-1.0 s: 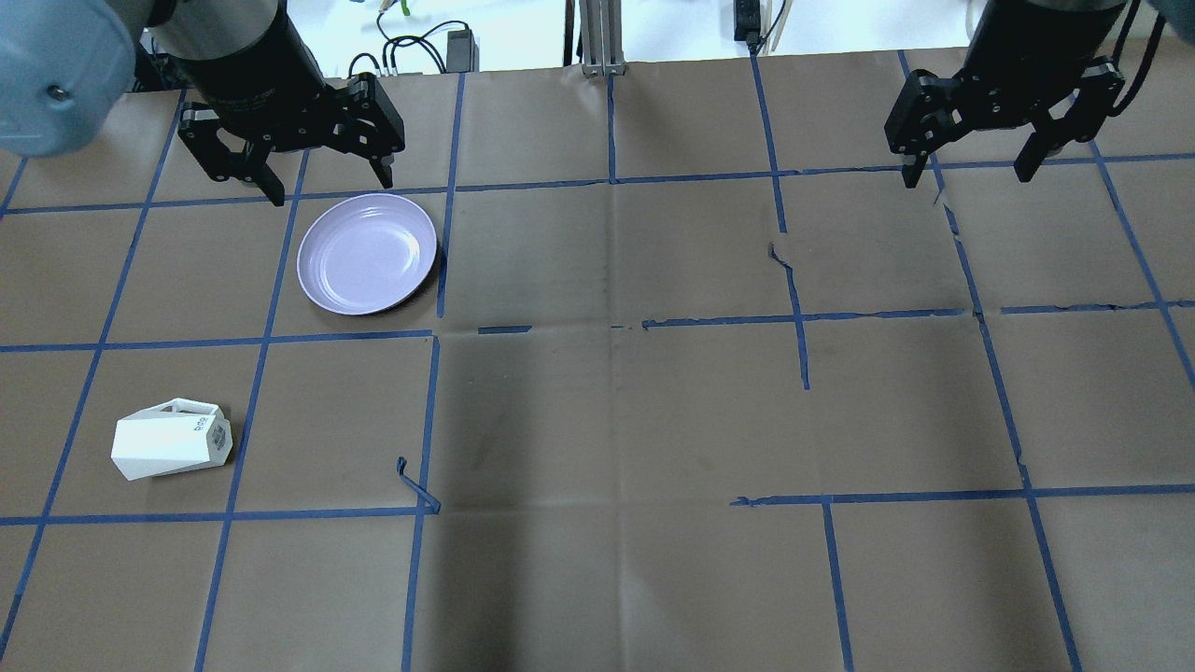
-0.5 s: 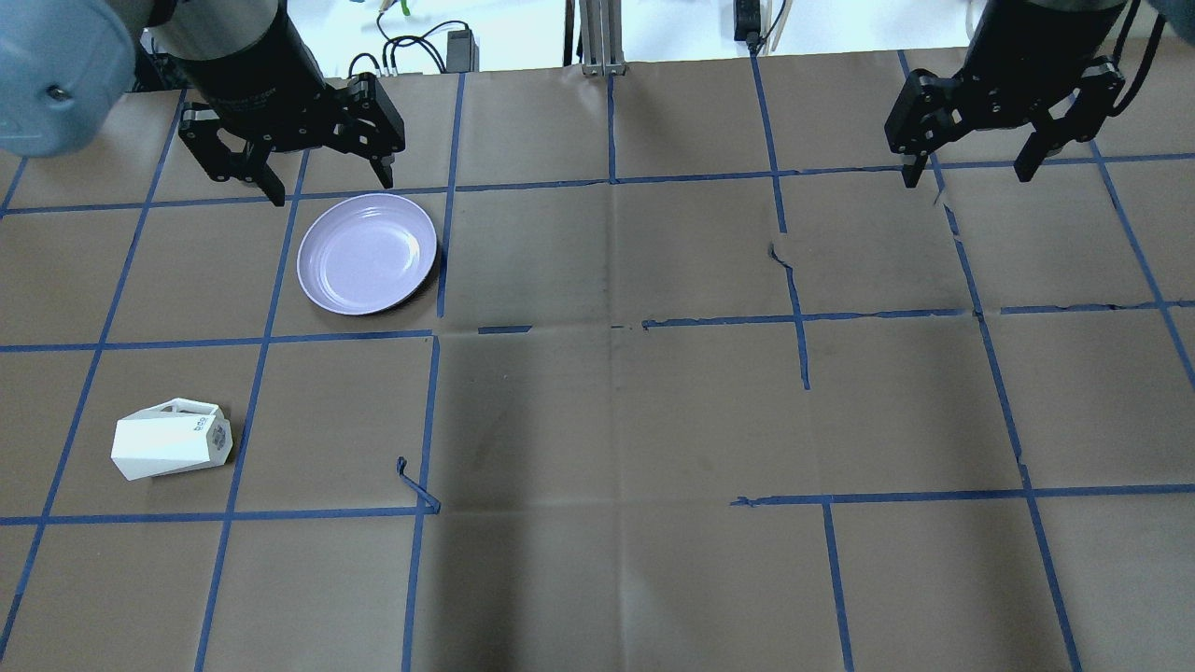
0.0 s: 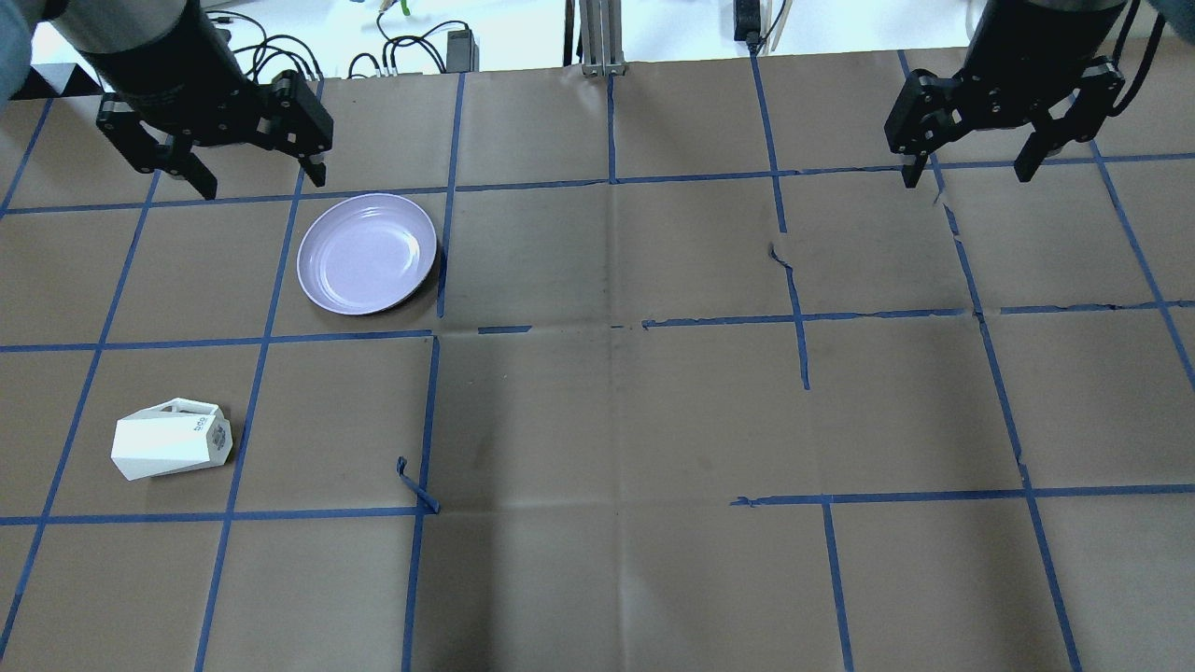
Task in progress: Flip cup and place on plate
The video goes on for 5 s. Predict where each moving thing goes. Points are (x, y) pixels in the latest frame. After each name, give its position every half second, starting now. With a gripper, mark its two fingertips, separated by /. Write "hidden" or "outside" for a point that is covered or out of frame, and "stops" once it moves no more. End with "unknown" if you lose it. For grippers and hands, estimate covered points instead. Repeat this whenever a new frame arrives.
white faceted cup: (172, 439) (172, 439) (172, 439) (172, 439) (172, 439) (172, 439) (172, 439) (172, 439) (168, 432) (137, 403) (81, 350)
robot's left gripper: (220, 191)/(319, 179) outside/(73, 236) outside outside/(4, 362) (43, 405)/(40, 395) (86, 430)/(64, 420) (125, 434)/(90, 419) (133, 428)/(107, 416) (122, 419)/(120, 418) (97, 405)/(96, 404) (16, 330)/(14, 328)

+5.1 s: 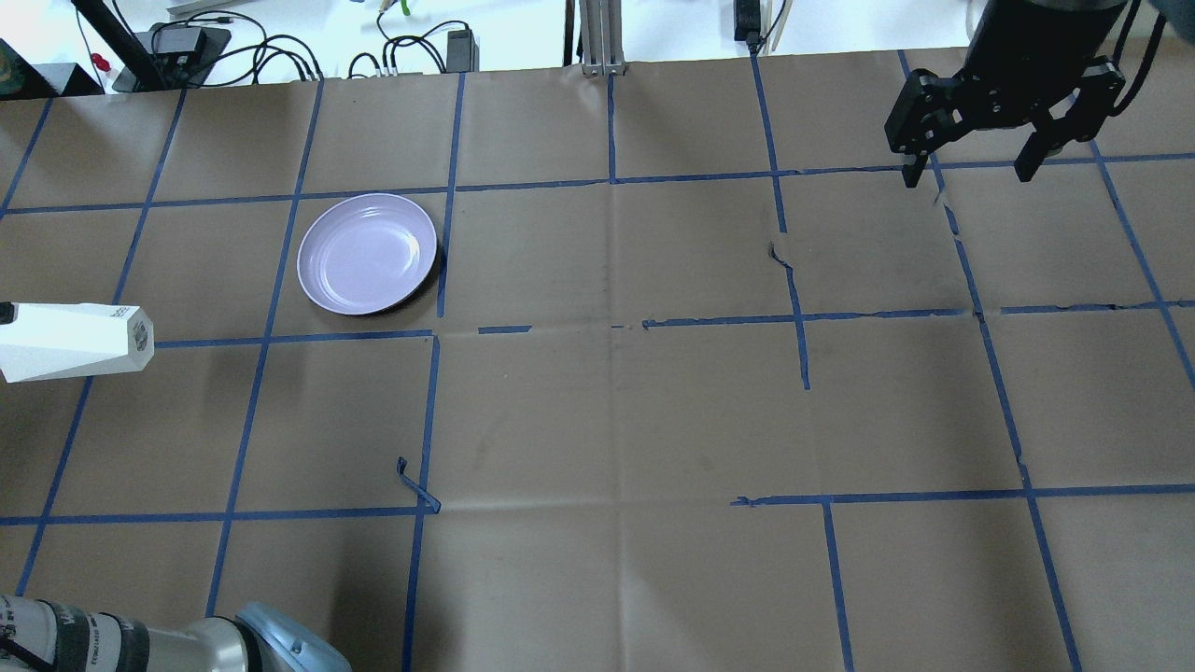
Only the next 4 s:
white faceted cup: (73, 342) (111, 279) (219, 199) (277, 178) (322, 173) (337, 203) (351, 226) (356, 228) (362, 229)
robot's left gripper: (15, 316)/(13, 314) (83, 226)/(84, 224) (224, 153)/(225, 153) (307, 115)/(309, 115) (349, 147)/(351, 147) (371, 192)/(373, 192) (371, 207)/(374, 208) (354, 200)/(382, 205) (301, 182)/(375, 189)

